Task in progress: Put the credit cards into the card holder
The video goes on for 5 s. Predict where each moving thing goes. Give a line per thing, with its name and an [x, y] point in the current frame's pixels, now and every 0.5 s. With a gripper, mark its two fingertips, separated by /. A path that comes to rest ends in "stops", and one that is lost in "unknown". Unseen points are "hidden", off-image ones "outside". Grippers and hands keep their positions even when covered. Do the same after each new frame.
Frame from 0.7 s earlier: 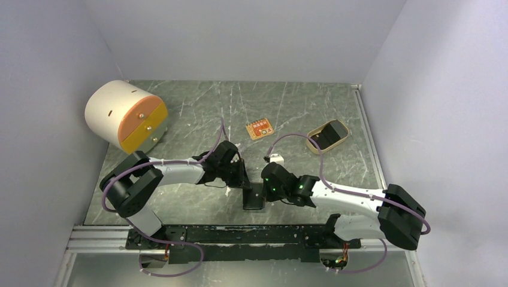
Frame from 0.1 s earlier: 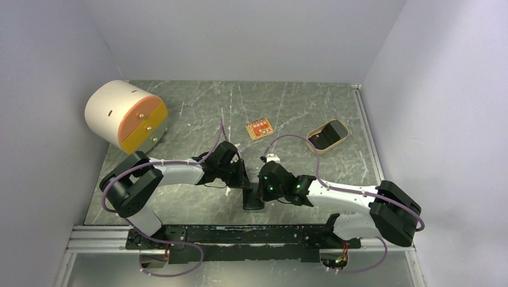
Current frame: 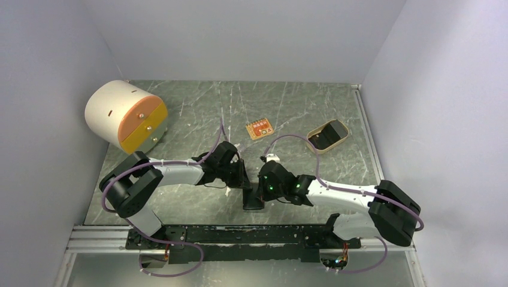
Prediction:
robot's right gripper: [256, 195]/[257, 195] [254, 195]/[255, 195] [253, 193]/[255, 192] [258, 190]/[264, 189] [260, 192]/[267, 191] [262, 193]/[267, 192] [259, 193]/[265, 192] [264, 192]/[264, 192] [262, 194]/[262, 194] [256, 193]/[256, 193] [255, 194]/[255, 194]

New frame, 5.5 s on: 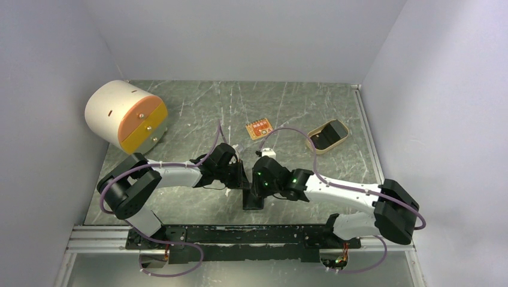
robot's left gripper: [250, 188]/[251, 188] [250, 188]/[251, 188] [251, 188]/[251, 188] [251, 188]/[251, 188] [251, 188]/[251, 188] [251, 188]/[251, 188] [250, 188]/[251, 188] [250, 188]/[251, 188] [250, 189]/[251, 188] [240, 149]/[257, 149] [209, 149]/[227, 151]
robot's right gripper: [252, 190]/[256, 189] [259, 191]/[267, 190] [261, 193]/[267, 191] [263, 192]/[263, 192] [257, 193]/[257, 193] [256, 194]/[256, 194] [255, 194]/[256, 194] [254, 195]/[254, 195] [250, 194]/[254, 193] [248, 163]/[271, 159] [271, 157]/[294, 156]

